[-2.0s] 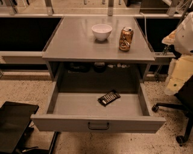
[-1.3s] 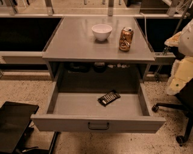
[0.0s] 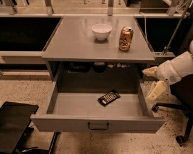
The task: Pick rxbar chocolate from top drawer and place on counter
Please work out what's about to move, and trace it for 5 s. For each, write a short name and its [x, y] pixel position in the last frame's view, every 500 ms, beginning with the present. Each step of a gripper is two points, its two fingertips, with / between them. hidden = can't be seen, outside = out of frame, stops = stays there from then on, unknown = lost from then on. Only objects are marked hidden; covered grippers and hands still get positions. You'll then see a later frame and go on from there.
robot gripper with yellow fingers: [143, 72]/[148, 100] [137, 77]/[141, 103] [136, 78]/[140, 103] [128, 76]/[126, 100] [124, 76]/[120, 100] [119, 77]/[114, 102] [117, 78]/[111, 102] [112, 76]/[104, 102] [108, 75]/[100, 102] [108, 84]/[102, 111] [109, 87]/[102, 114]

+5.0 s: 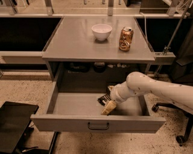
black rxbar chocolate bar: [109, 98] [109, 98] [109, 97] [109, 97] [109, 97] [110, 97] [111, 96] [118, 89] [119, 81] [118, 80] [118, 70]
robot gripper with yellow fingers: [109, 87]/[102, 114] [108, 86]/[102, 113] [109, 86]/[102, 112] [109, 86]/[102, 111] [107, 87]/[102, 108] [105, 90]/[102, 103] [104, 92]/[102, 98] [111, 83]/[110, 87] [114, 73]/[113, 77] [113, 72]/[112, 76] [111, 62]/[111, 67]

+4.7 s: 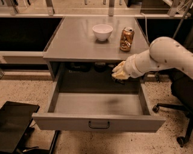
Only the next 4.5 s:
black rxbar chocolate bar: [118, 79] [117, 66] [114, 53] [109, 42] [103, 30] [96, 29] [89, 39] [85, 46] stops
robot gripper with yellow fingers: [113, 71]/[112, 75] [111, 58]/[110, 63] [107, 46]/[106, 51] [103, 34]/[102, 39] [98, 22]/[98, 26] [90, 24]/[90, 27] [84, 33]/[85, 36] [82, 42]/[83, 45] [81, 45]/[83, 49] [81, 45]/[83, 49]

